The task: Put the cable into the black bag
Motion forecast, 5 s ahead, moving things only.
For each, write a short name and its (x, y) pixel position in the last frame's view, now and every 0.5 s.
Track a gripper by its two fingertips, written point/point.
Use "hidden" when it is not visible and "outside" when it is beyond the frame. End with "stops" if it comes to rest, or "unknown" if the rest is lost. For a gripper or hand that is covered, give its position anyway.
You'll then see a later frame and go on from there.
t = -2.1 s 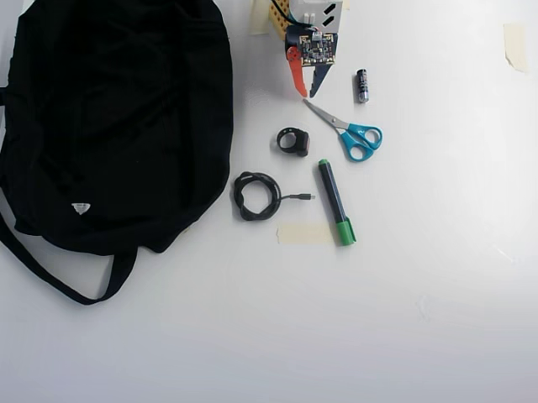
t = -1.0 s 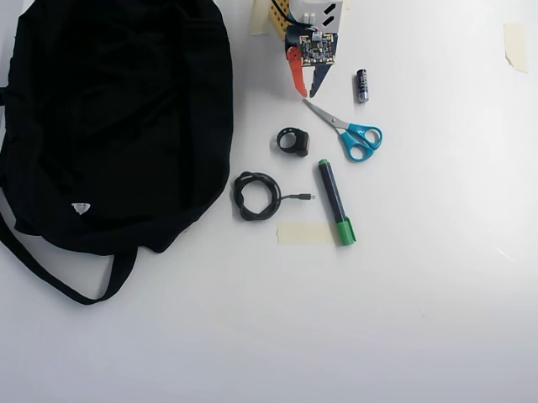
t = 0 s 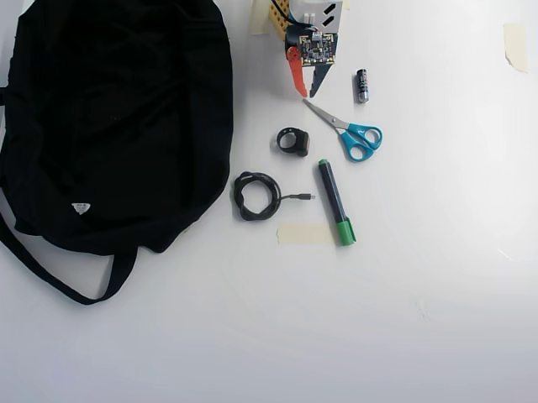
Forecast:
gripper: (311, 96)/(311, 96) (311, 98)/(311, 99) (318, 112)/(318, 112) (329, 131)/(329, 131) (321, 181)/(321, 181) (321, 184)/(321, 184) (322, 184)/(322, 184) (325, 184)/(325, 184) (305, 184)/(305, 184) (268, 176)/(268, 176) (266, 186)/(266, 186)

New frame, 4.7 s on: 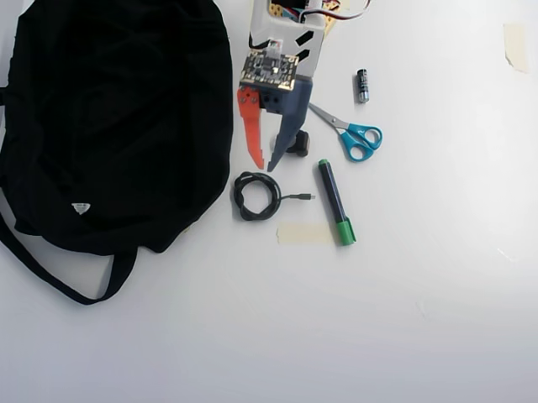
gripper: (266, 178)/(266, 178) (267, 187)/(267, 187) (270, 184)/(269, 184) (262, 186)/(246, 189) (259, 189)/(238, 193) (257, 198)/(236, 202) (258, 201)/(238, 205) (257, 202)/(237, 206) (268, 204)/(248, 209) (274, 203)/(254, 209) (265, 201)/(245, 206)

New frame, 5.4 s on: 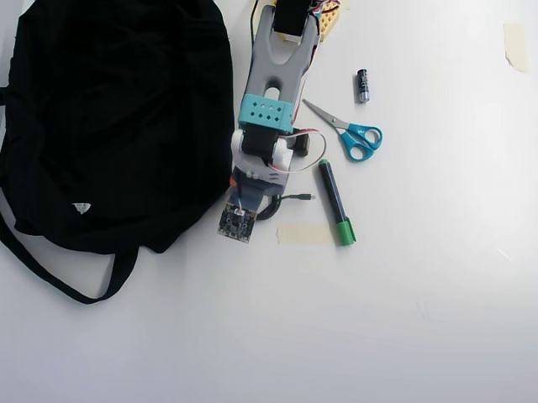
coiled black cable: (263, 196) (266, 196) (275, 198) (283, 201) (287, 200) (289, 196) (295, 169) (236, 143) (195, 125) (162, 110) (129, 94)
gripper: (267, 198)/(247, 203) (268, 197)/(249, 202) (268, 197)/(249, 202) (266, 196)/(261, 197) (266, 196)/(264, 197) (265, 194)/(264, 195) (268, 161)/(266, 162) (209, 135)/(208, 135) (106, 71)/(104, 70) (111, 75)/(106, 72) (191, 102)/(191, 102)

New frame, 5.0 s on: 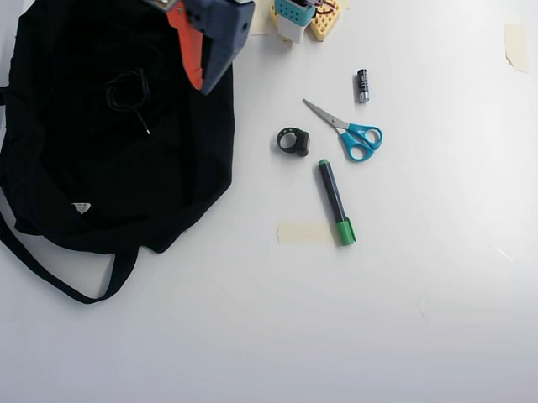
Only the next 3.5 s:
gripper: (191, 102)/(191, 102) (269, 119)/(269, 119) (294, 106)/(294, 106) (305, 106)/(305, 106) (306, 97)/(305, 97) stops

